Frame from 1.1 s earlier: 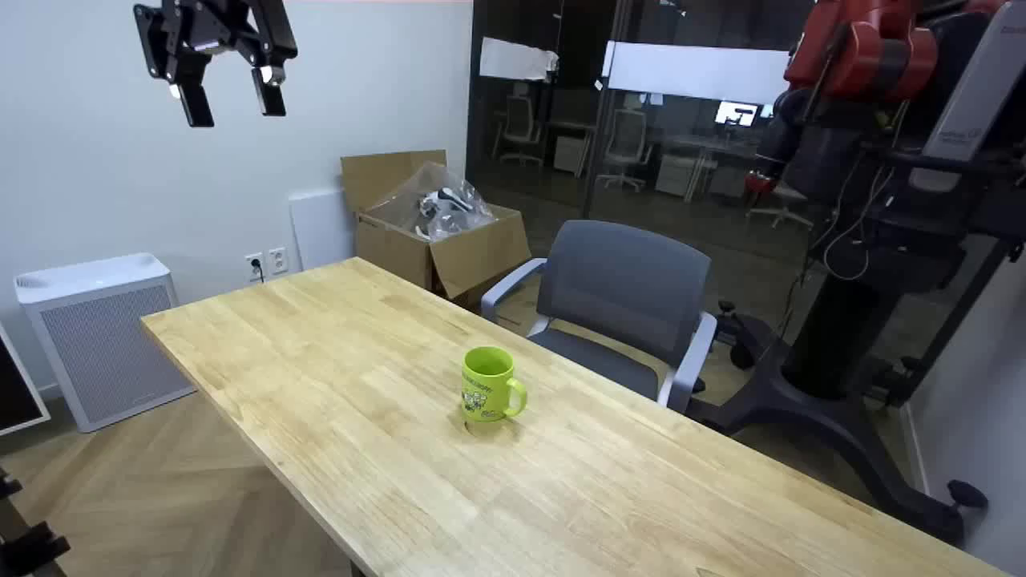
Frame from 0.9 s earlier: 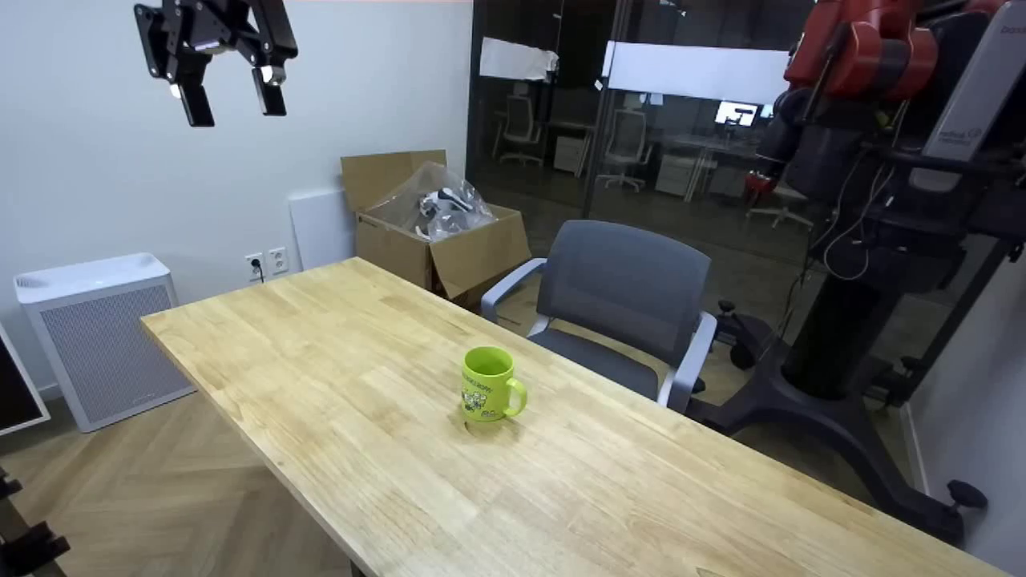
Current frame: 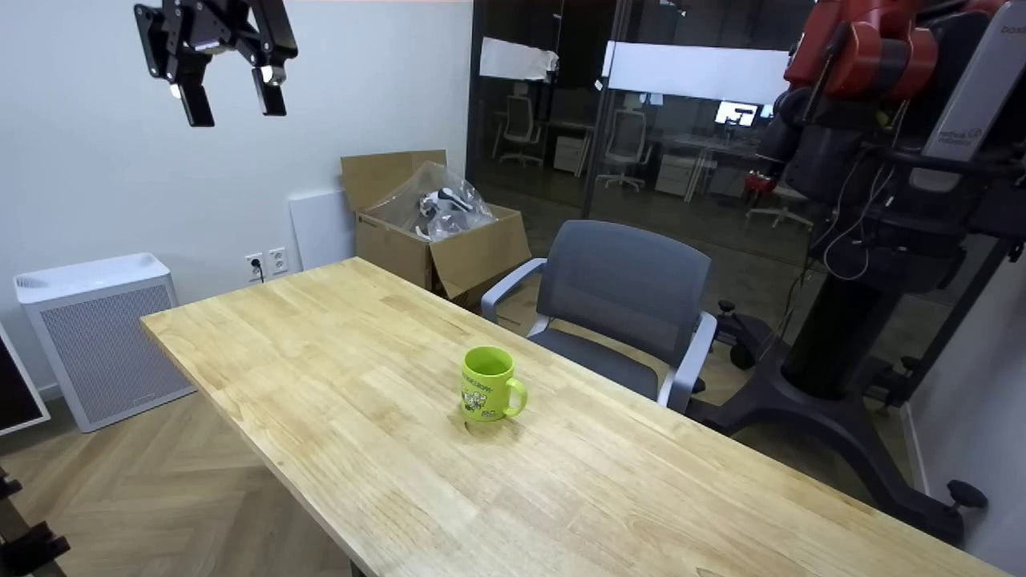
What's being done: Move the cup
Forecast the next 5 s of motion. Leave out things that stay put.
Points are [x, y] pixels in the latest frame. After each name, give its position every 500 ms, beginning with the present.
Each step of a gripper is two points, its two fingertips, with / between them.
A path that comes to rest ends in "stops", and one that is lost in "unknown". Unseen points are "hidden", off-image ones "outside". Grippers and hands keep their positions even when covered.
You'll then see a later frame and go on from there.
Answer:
black two-finger gripper: [202, 125]/[276, 114] [231, 128]/[301, 119] [348, 173]/[412, 175] [384, 216]/[448, 220] [411, 250]/[473, 258] [454, 307]/[511, 319] [467, 328]/[524, 341] [484, 350]/[540, 365] [501, 375]/[555, 391] [506, 374]/[544, 386] [511, 375]/[524, 380]

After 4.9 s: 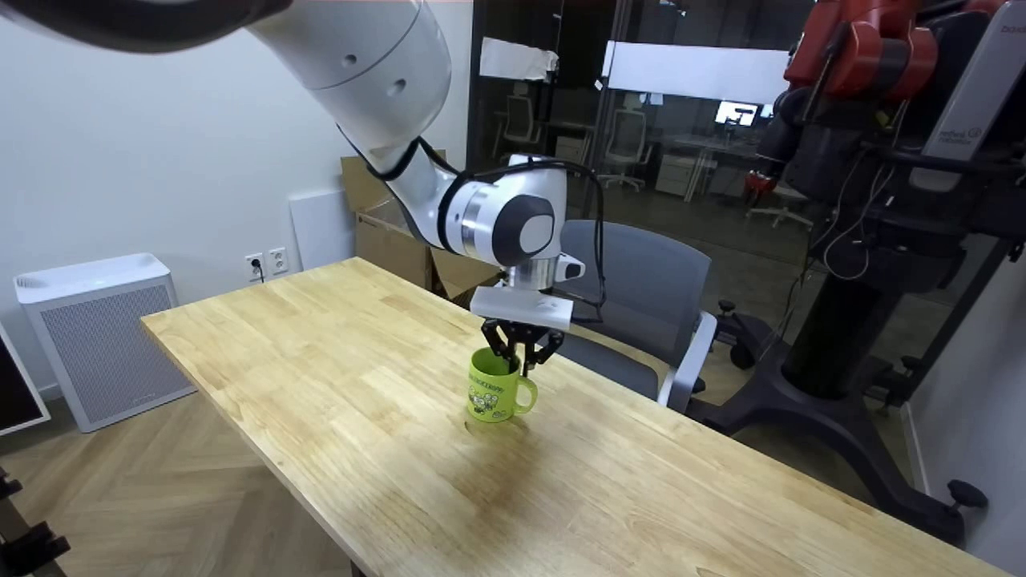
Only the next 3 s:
green mug: [499, 385] [497, 383] [495, 381] [483, 389] [447, 414] [425, 436] [423, 439]
black two-finger gripper: [511, 375]/[524, 380] [512, 374]/[522, 378] [513, 373]/[519, 377] [500, 381]/[507, 385] [467, 404]/[473, 409] [443, 428]/[453, 433] [423, 426]/[465, 441]

